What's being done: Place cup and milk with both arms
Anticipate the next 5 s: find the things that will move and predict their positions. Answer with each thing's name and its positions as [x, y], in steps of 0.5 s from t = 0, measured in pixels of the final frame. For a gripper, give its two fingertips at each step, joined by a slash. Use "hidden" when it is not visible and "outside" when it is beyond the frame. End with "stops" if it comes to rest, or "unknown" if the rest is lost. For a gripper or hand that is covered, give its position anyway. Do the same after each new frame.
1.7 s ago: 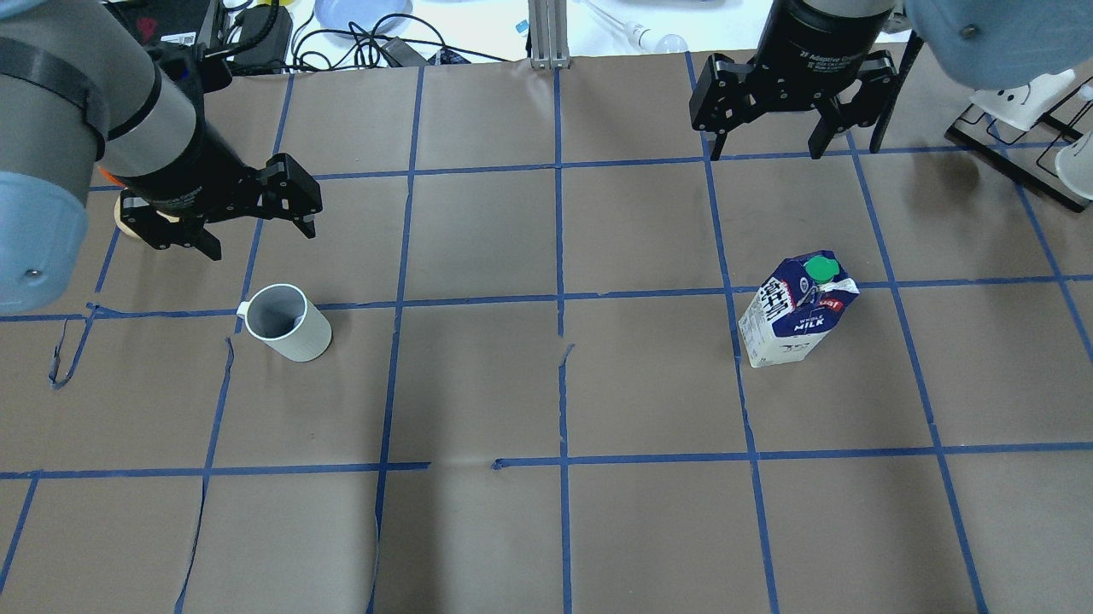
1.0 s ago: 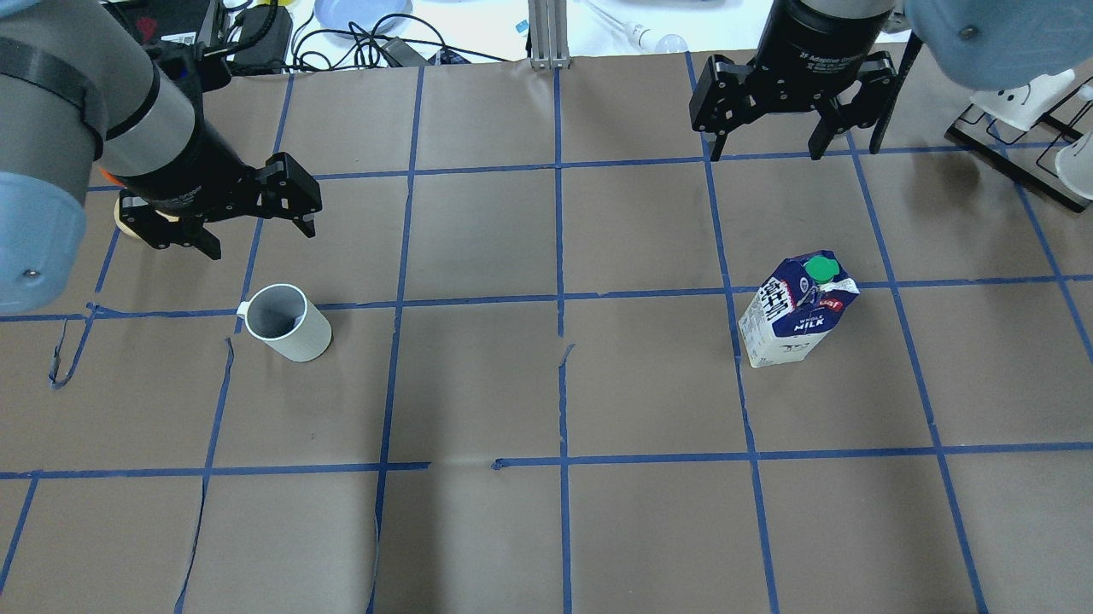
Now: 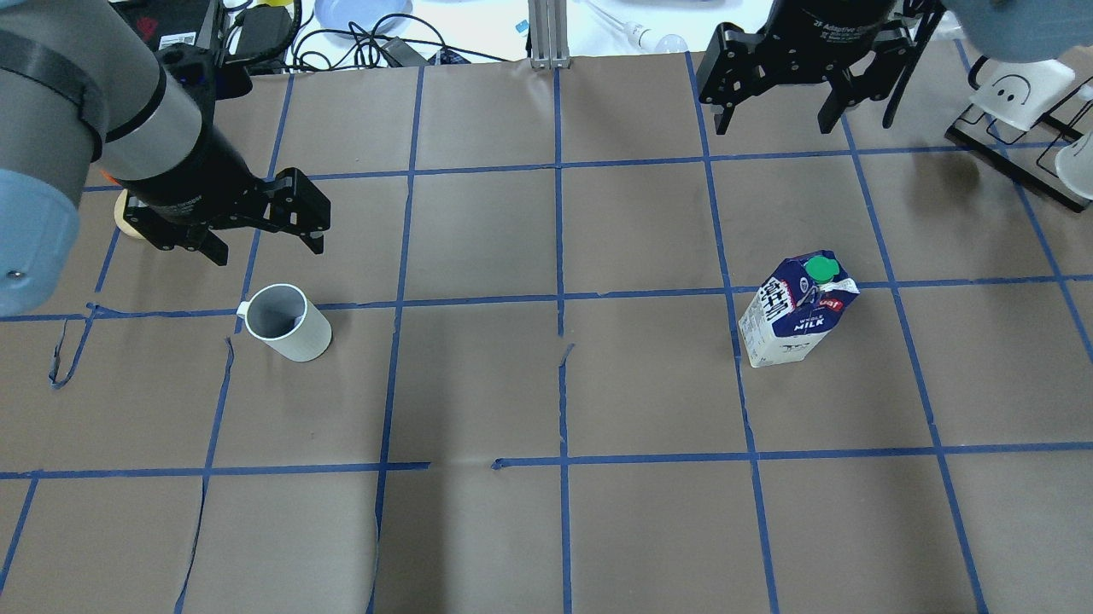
white mug: [287, 322] [287, 322] [287, 322] [287, 322] [287, 322] [287, 322] [287, 322] [298, 308] [330, 265] [362, 223] [455, 230]
robot's left gripper: [230, 257]/[317, 245] [231, 259]/[317, 251] [212, 256]/[298, 249] [162, 268]/[245, 251] [172, 309]/[245, 289] [201, 336]/[267, 314] [218, 338]/[278, 316] [247, 335]/[272, 325] [267, 300]/[270, 299] [319, 235]/[322, 234] [429, 244]/[432, 242]
robot's right gripper: [723, 126]/[819, 126] [720, 115]/[816, 115] [718, 115]/[813, 115] [714, 106]/[807, 105] stops

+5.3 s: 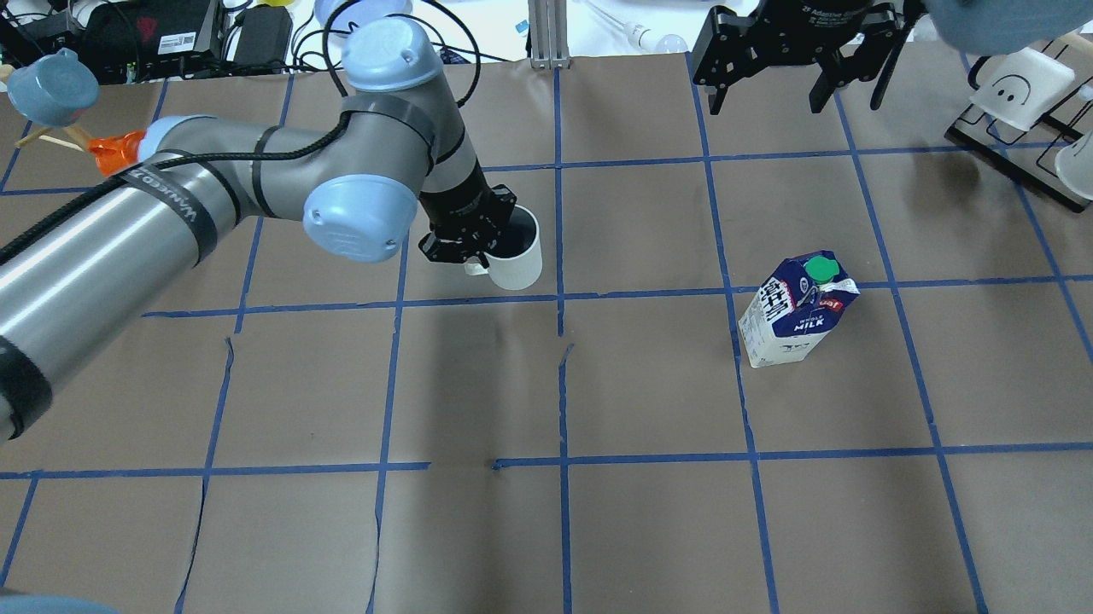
white mug: [509, 247] [555, 272] stops
blue and white milk carton: [796, 310] [796, 310] [796, 310] [796, 310] [796, 310] [796, 310] [781, 293] [747, 255] [694, 240] [647, 244] [645, 252]
robot's left gripper: [481, 261]/[484, 259] [536, 282]/[539, 281] [519, 284]/[554, 259] [409, 211]/[475, 186] [300, 183]/[380, 170] [264, 214]/[350, 203] [254, 220]/[342, 211] [239, 239]/[327, 234] [238, 248]/[325, 243] stops
robot's right gripper: [718, 105]/[811, 104] [731, 114]/[824, 112] [736, 123]/[828, 117] [771, 190]/[852, 173] [782, 249]/[855, 230] [789, 289]/[852, 273] [800, 285]/[831, 279] [776, 232]/[807, 231] [678, 208]/[708, 210] [643, 217]/[673, 220] [639, 219]/[671, 221]

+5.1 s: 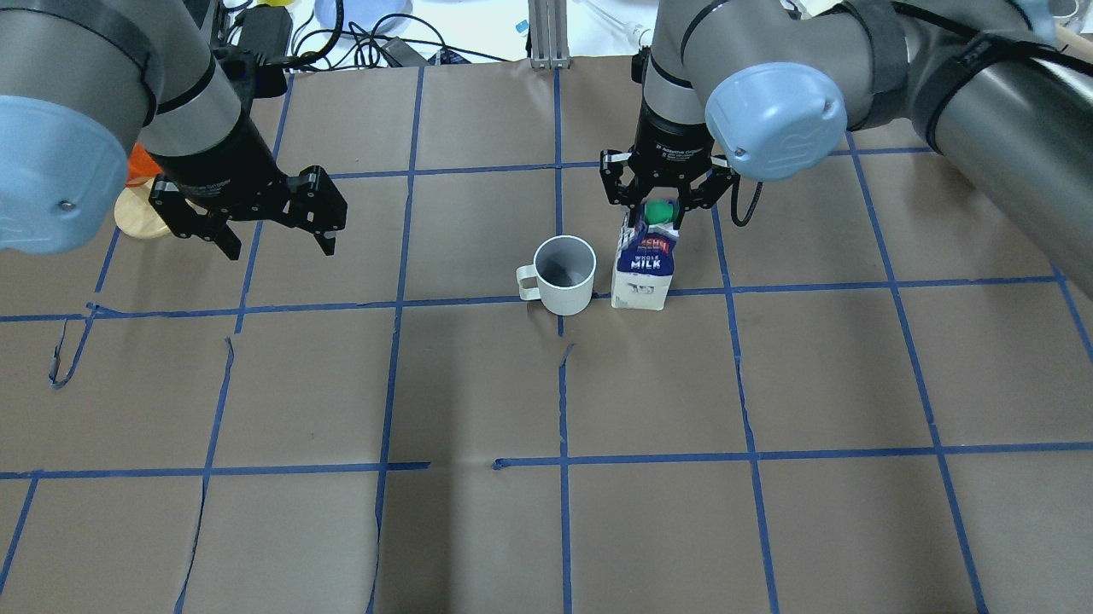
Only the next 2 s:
robot's left gripper: [241, 253]/[328, 248] [242, 253]/[329, 248] [242, 252]/[329, 247] [239, 237]/[326, 233] [240, 228]/[327, 224]
robot's right gripper: [636, 219]/[674, 221] [629, 215]/[685, 218] [629, 153]/[708, 156] [693, 109]/[782, 104] [731, 133]/[823, 123]

